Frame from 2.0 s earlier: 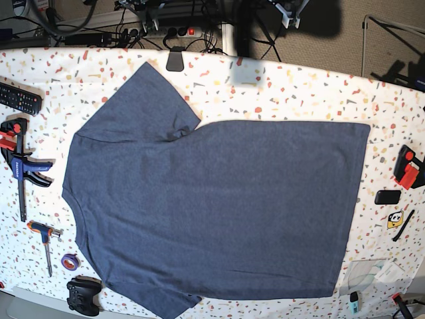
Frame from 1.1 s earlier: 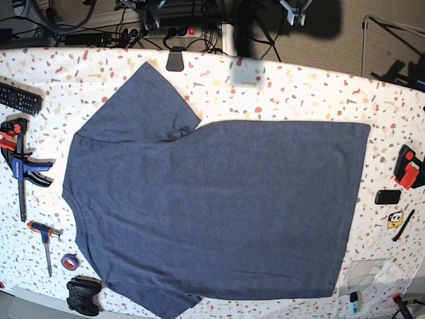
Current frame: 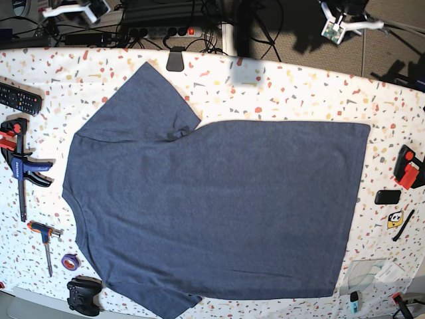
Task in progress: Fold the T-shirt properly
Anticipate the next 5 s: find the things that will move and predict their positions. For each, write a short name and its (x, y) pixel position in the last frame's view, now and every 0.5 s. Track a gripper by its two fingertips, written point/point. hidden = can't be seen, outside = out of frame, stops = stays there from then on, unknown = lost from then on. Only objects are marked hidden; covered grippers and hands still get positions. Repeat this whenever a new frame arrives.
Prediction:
blue T-shirt: (204, 198) (204, 198) (203, 199) (203, 200) (203, 200) (203, 200) (202, 200) (202, 200) (201, 199) (201, 192) (211, 179)
robot's left gripper: (340, 42)/(332, 37) (371, 93)/(359, 82) (359, 128)/(350, 115) (353, 129)/(347, 116) (348, 121)/(348, 120) (342, 121)/(341, 121) (342, 124)/(342, 123) (342, 124)/(341, 123) (333, 125)/(332, 124) (340, 119)/(339, 119) (366, 104)/(365, 104)
robot's right gripper: (102, 24)/(95, 29) (86, 52)/(79, 58) (71, 67)/(65, 72) (69, 69)/(62, 74) (69, 70)/(62, 75) (88, 88)/(73, 104) (114, 94)/(104, 110) (131, 104)/(122, 121) (125, 119)/(125, 119) (106, 103)/(106, 103) (93, 73)/(93, 73)

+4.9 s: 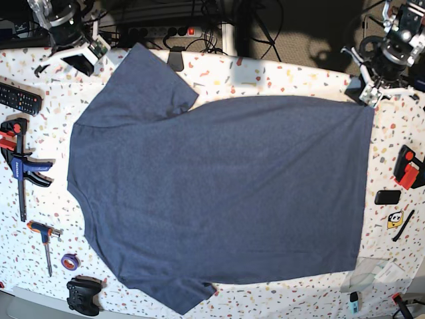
blue T-shirt: (211, 179) (212, 175) (212, 175) (211, 175) (203, 168) (198, 165) (198, 176) (200, 186) stops
robot's left gripper: (364, 104)/(363, 104) (362, 105)/(362, 104) (362, 105)/(362, 105) (362, 105)/(362, 105) (362, 104)/(362, 103) (360, 94)/(359, 93) (371, 136)/(370, 135) (364, 153)/(363, 153) (364, 160)/(363, 160) (373, 166)/(358, 160) (351, 162)/(344, 160)
robot's right gripper: (97, 73)/(97, 73) (112, 76)/(101, 93) (126, 73)/(119, 90) (133, 88)/(133, 89) (111, 76)/(110, 77) (111, 56)/(110, 57) (100, 110)/(99, 111) (114, 136)/(113, 137) (114, 152)/(113, 153) (105, 156)/(91, 163) (111, 142)/(109, 143)

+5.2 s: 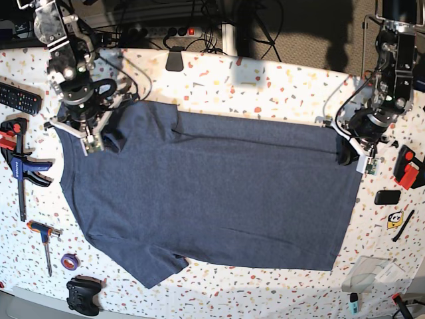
blue T-shirt: (201, 188) (200, 185) (196, 160) (197, 153) stops
robot's left gripper: (341, 160)/(340, 160) (322, 132)/(321, 132) (328, 107)/(327, 107) (333, 103)/(332, 103) (350, 142)/(339, 136) (364, 202)/(353, 200) (350, 225)/(340, 226) (351, 215)/(340, 216) (338, 217)/(335, 217) (342, 218)/(332, 220) (347, 222)/(336, 224)
robot's right gripper: (104, 143)/(104, 144) (99, 119)/(99, 119) (85, 95)/(85, 95) (84, 83)/(84, 83) (63, 114)/(63, 114) (81, 133)/(70, 136) (80, 127)/(70, 130) stops

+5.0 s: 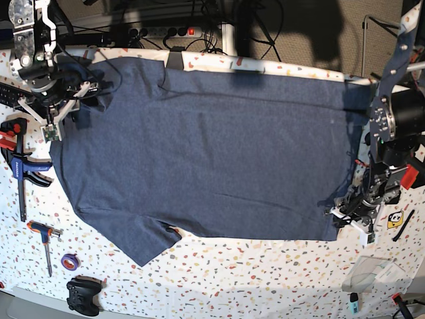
robot's left gripper: (347, 222)/(336, 223) (344, 220)/(333, 221) (344, 215)/(334, 216) (328, 215)/(325, 215) (332, 216)/(331, 216) (331, 213)/(330, 213) (331, 212)/(330, 212) (331, 212)/(330, 212) (331, 217)/(330, 217) (323, 222)/(323, 222) (317, 209)/(316, 209)
robot's right gripper: (80, 126)/(70, 129) (80, 126)/(69, 129) (80, 125)/(69, 128) (80, 125)/(69, 128) (81, 174)/(57, 178) (83, 219)/(63, 219) (84, 212)/(65, 214) (75, 205)/(74, 205) (79, 230)/(79, 230) (82, 215)/(81, 215) (87, 208)/(86, 208)

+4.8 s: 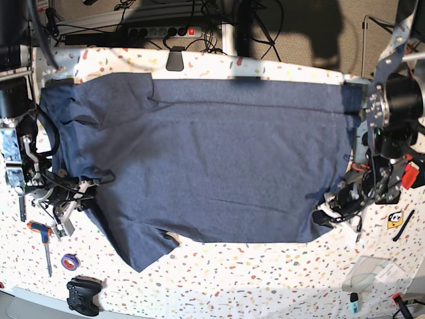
blue T-shirt: (196, 160) (195, 158) (195, 146) (195, 138) (196, 131) (196, 130) (196, 130) (196, 130) (196, 129) (197, 127) (199, 126)
robot's left gripper: (316, 218)/(316, 218) (327, 214)/(326, 214) (344, 206)/(343, 206) (355, 174)/(354, 174) (360, 157)/(351, 155) (367, 160)/(352, 156) stops
robot's right gripper: (94, 210)/(93, 211) (75, 198)/(74, 198) (53, 183)/(53, 183) (49, 161)/(48, 161) (58, 150)/(45, 152) (77, 208)/(61, 209) (109, 207)/(94, 209) (118, 199)/(117, 199) (122, 214)/(121, 214) (154, 151)/(154, 152) (163, 114)/(163, 114)

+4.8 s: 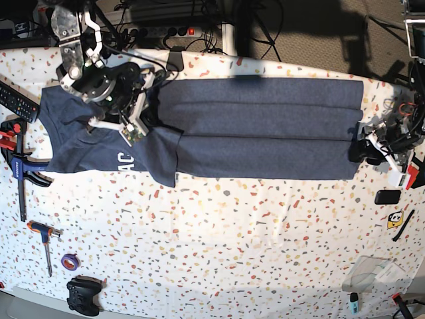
blue T-shirt: (199, 126) (199, 126) (199, 126) (199, 126) (199, 126) (199, 126) (200, 126) (204, 127) (193, 128) (160, 125) (156, 124)
robot's left gripper: (366, 160)/(351, 157) (366, 159)/(351, 156) (366, 159)/(351, 156) (372, 155)/(358, 152) (364, 139)/(351, 139) (341, 127)/(332, 129) (333, 134)/(333, 134) (343, 138)/(343, 138) (298, 147)/(298, 147) (186, 137)/(185, 137) (182, 175)/(163, 165)
robot's right gripper: (160, 127)/(159, 128) (170, 111)/(160, 119) (179, 114)/(161, 130) (151, 141)/(131, 154) stops

